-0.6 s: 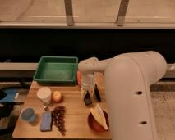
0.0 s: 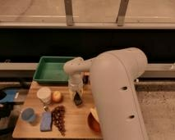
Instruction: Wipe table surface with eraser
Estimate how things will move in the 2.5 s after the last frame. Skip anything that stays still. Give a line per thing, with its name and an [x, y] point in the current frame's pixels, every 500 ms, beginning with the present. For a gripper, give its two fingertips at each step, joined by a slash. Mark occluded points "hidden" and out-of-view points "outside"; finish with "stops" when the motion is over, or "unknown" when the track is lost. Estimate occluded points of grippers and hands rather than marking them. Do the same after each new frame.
black eraser: [78, 101] [80, 101] [82, 101] [84, 101] [76, 106] [81, 111]
robot's right gripper: [78, 96]/[79, 96] [79, 101]/[80, 101] [87, 101]/[88, 101] [85, 96]/[86, 96] [76, 100]/[77, 99] [79, 106]/[80, 105]

